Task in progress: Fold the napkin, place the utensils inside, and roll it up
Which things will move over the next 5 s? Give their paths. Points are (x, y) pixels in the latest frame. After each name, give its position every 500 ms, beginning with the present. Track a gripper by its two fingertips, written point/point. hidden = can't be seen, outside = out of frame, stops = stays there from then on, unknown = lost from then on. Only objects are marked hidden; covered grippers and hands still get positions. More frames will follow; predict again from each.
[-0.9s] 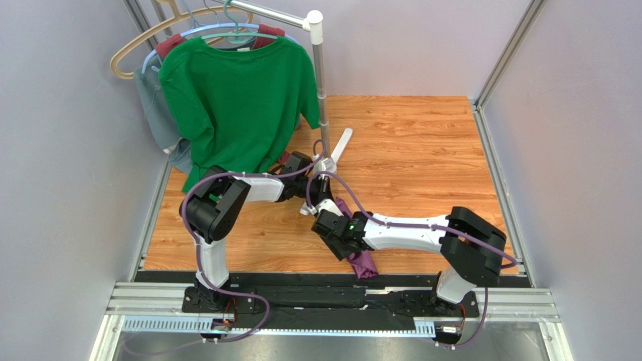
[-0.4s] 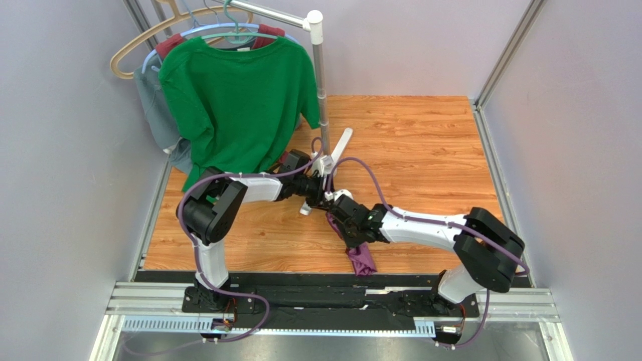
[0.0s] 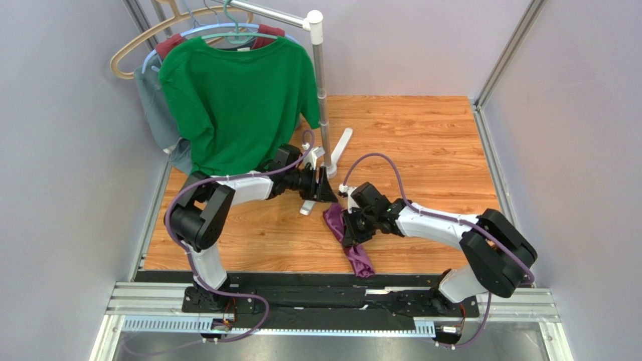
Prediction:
rolled purple napkin: (348, 240) (352, 238) (353, 238) (355, 238) (355, 238) (352, 239) (349, 241) (364, 229) (376, 202) (391, 183) (405, 179)
robot's left gripper: (329, 201)/(338, 201) (328, 207)/(336, 208) (337, 212)/(342, 213) (342, 211)/(342, 211) (343, 210)/(343, 210) (343, 211)/(343, 211) (341, 210)/(344, 210) (328, 197)/(341, 197) (317, 176)/(331, 178) (299, 171)/(314, 172) (256, 169)/(275, 169)
robot's right gripper: (344, 244)/(346, 243) (348, 241)/(350, 241) (349, 240)/(350, 240) (347, 234)/(362, 231) (346, 236)/(364, 232) (338, 240)/(356, 234) (343, 238)/(354, 234) (359, 226)/(369, 225) (373, 200)/(384, 200) (387, 179)/(397, 179) (402, 175)/(416, 176)

